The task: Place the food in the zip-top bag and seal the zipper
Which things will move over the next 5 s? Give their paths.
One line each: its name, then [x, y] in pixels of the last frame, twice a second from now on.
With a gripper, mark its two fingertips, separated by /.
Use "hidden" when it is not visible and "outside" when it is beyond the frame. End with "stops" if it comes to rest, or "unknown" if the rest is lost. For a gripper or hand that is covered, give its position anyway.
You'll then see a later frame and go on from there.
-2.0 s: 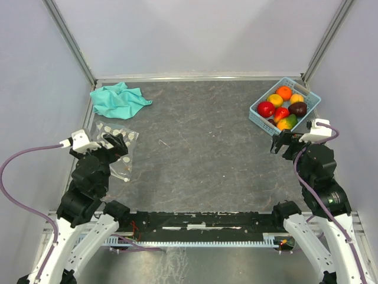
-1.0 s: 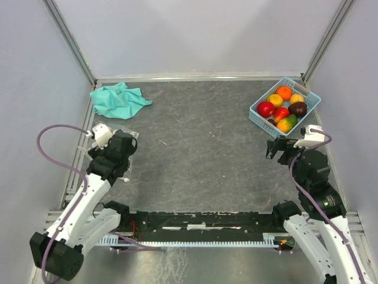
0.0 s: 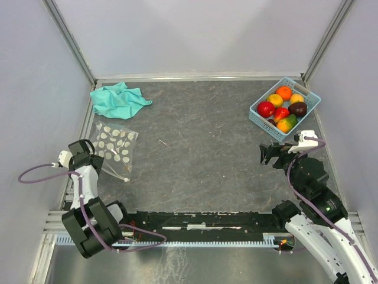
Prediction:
clear polka-dot zip-top bag: [115, 150] [113, 150] [110, 146] [122, 141] [155, 139] [179, 137] [190, 135] [190, 131] [188, 127] [189, 128] [184, 126]
robot's left gripper: [94, 176]/[98, 163] [100, 172]/[102, 167] [101, 163]/[102, 163] [111, 151]/[111, 151] [143, 144]/[143, 144] [168, 138]/[168, 138] [179, 135]/[180, 135] [182, 133]/[182, 133] [168, 129]/[168, 129] [163, 131]/[163, 131] [169, 127]/[169, 127]
robot's right gripper: [261, 144]/[283, 143] [260, 144]/[282, 142] [253, 146]/[275, 142] [239, 148]/[258, 143] [219, 144]/[234, 139] [198, 137]/[208, 134] [184, 135]/[191, 134] [183, 132]/[185, 132] [192, 127]/[192, 127] [189, 126]/[189, 126] [188, 126]/[189, 126]

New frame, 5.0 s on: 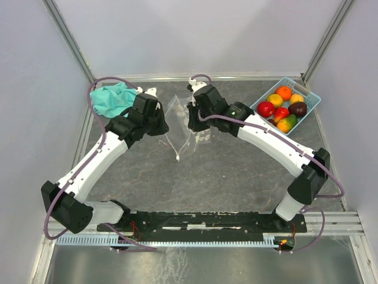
clear polka-dot zip-top bag: [185, 126] [175, 127] [174, 127] [177, 127] [179, 126] [176, 127] [175, 133] [176, 134] [173, 131] [171, 127] [175, 125]
robot's left gripper: [168, 128]/[168, 128] [168, 125]/[169, 125] [166, 126]/[167, 125] [161, 126]/[163, 125] [166, 133]/[176, 131] [161, 125]/[161, 125] [161, 126]/[161, 126] [168, 128]/[168, 128] [171, 123]/[172, 123] [172, 122]/[173, 122] [175, 122]/[175, 122]
robot's right gripper: [189, 126]/[190, 125] [176, 130]/[186, 128] [181, 126]/[182, 126] [193, 124]/[193, 124] [190, 124]/[190, 124] [196, 126]/[196, 126] [196, 135]/[196, 135] [198, 133]/[205, 132] [219, 113]/[235, 112] [257, 105]/[275, 109] [259, 108]/[275, 109]

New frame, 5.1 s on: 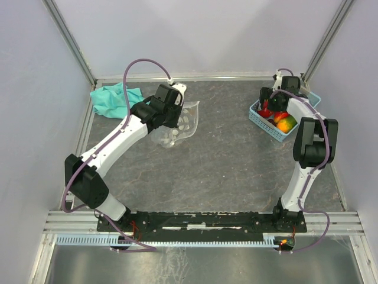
clear polka-dot zip-top bag: [175, 124] [181, 125] [184, 126] [187, 127] [192, 128] [201, 132] [194, 137] [191, 142] [196, 145] [204, 141] [199, 133]
red apple: [266, 109] [266, 109] [267, 108] [261, 104] [228, 113] [212, 116] [211, 127] [214, 134] [209, 140] [197, 148] [193, 142]
robot's left gripper: [176, 122]/[176, 122] [181, 123]/[182, 123] [184, 124]/[184, 124] [188, 125]/[188, 125] [193, 127]/[194, 127] [202, 128]/[202, 128] [202, 133]/[202, 133] [208, 131]/[208, 131] [209, 137]/[209, 137] [206, 135]/[206, 135] [194, 127]/[195, 127]
robot's right gripper: [258, 108]/[275, 110] [254, 110]/[269, 111] [258, 107]/[272, 108] [251, 101]/[266, 103] [215, 112]/[228, 109] [203, 117]/[213, 113] [202, 127]/[212, 125] [201, 137]/[213, 132] [202, 139]/[215, 131] [209, 130]/[223, 120] [233, 112]/[253, 105]

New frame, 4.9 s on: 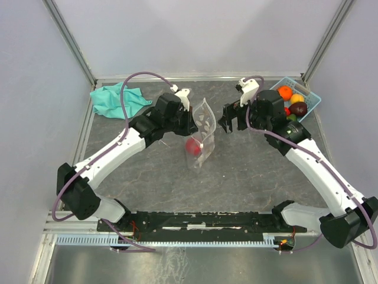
clear polka-dot zip-top bag: [200, 135] [196, 127] [196, 127] [196, 128] [196, 128] [196, 128] [196, 129] [197, 129] stops
red apple: [194, 146] [191, 133] [191, 134] [191, 134] [191, 134] [191, 134] [191, 134] [192, 135] [192, 136] [195, 137] [195, 137]
green-orange mango: [287, 122] [287, 122] [287, 122] [285, 123] [283, 123] [283, 121] [283, 120] [269, 111] [235, 112] [212, 115] [206, 124]
robot's left gripper: [198, 130]/[198, 130] [189, 125]/[189, 125] [187, 126]/[187, 127] [187, 127]/[187, 127] [188, 128]/[188, 128] [189, 129]/[189, 129] [190, 129]/[190, 129] [192, 129]/[192, 129] [194, 128]/[194, 128] [196, 128]/[196, 128] [198, 126]/[198, 126]
robot's right gripper: [219, 120]/[237, 111] [259, 109]/[280, 109] [277, 111]/[296, 117] [277, 117]/[292, 125] [274, 121]/[285, 129] [276, 119]/[287, 126] [280, 115]/[291, 122] [265, 103]/[276, 109] [231, 105]/[243, 108] [204, 110]/[216, 111] [201, 121]/[213, 122]

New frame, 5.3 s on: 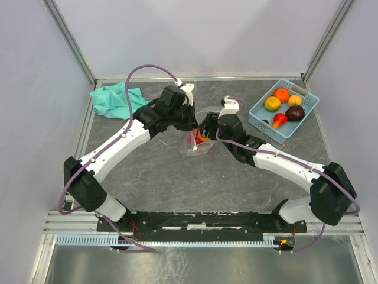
red apple: [195, 137] [197, 134] [196, 133] [196, 133] [196, 132] [196, 130] [197, 129] [197, 130] [197, 130] [196, 131] [197, 134]
green-orange mango: [206, 131] [196, 145] [194, 146] [194, 146] [193, 146] [192, 144] [192, 143] [192, 144] [191, 144] [191, 145] [191, 147]
red-orange pear: [279, 121] [279, 121] [279, 121] hidden [279, 121] [279, 121] [280, 120] [281, 116] [265, 103] [233, 102] [212, 114]
robot's left gripper: [198, 126]/[198, 126] [198, 127]/[199, 127] [196, 128]/[197, 128] [194, 128]/[194, 128] [193, 126]/[193, 126] [192, 124]/[192, 124] [191, 124]/[191, 124] [191, 124]/[191, 124] [191, 124]/[191, 124] [190, 124]/[190, 124] [191, 129]/[191, 129]
robot's right gripper: [200, 126]/[213, 126] [199, 125]/[216, 123] [219, 115]/[238, 113] [258, 108]/[277, 110] [275, 113]/[292, 119] [274, 114]/[289, 122] [275, 118]/[285, 123] [279, 112]/[290, 117] [264, 99]/[276, 101] [228, 101]/[239, 95] [202, 126]/[206, 112]

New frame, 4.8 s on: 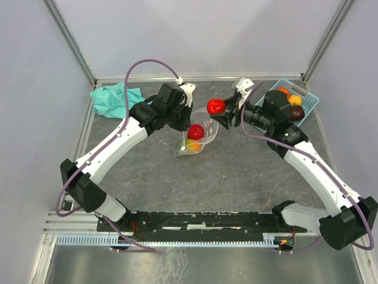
clear polka-dot zip-top bag: [198, 132] [197, 138] [196, 144] [196, 146] [196, 146] [197, 145] [198, 143] [199, 140] [199, 137] stops
red apple: [196, 132] [198, 137] [198, 140] [195, 141] [193, 142] [194, 142] [196, 142] [198, 140] [197, 137] [195, 137] [192, 140]
green-orange mango: [191, 146] [192, 150] [193, 153] [192, 155] [192, 156] [192, 156] [191, 156] [192, 154] stops
red-orange pear: [216, 107] [207, 123] [202, 131] [203, 126] [203, 125] [204, 134] [208, 137] [209, 134] [206, 132] [203, 131] [199, 132]
robot's left gripper: [191, 126]/[191, 126] [192, 131]/[192, 131] [193, 132]/[193, 132] [193, 133]/[193, 133] [195, 133]/[195, 133] [195, 133]/[195, 133] [194, 132]/[195, 132] [196, 132]/[196, 132] [196, 133]/[196, 133] [192, 133]/[192, 133] [195, 136]/[195, 136]
robot's right gripper: [212, 114]/[219, 103] [201, 133]/[202, 118] [203, 140]/[203, 126] [204, 132]/[207, 119] [202, 128]/[209, 115] [201, 125]/[211, 114] [211, 118]/[223, 110] [217, 132]/[228, 132] [213, 138]/[213, 138] [210, 116]/[210, 116] [215, 125]/[215, 125]

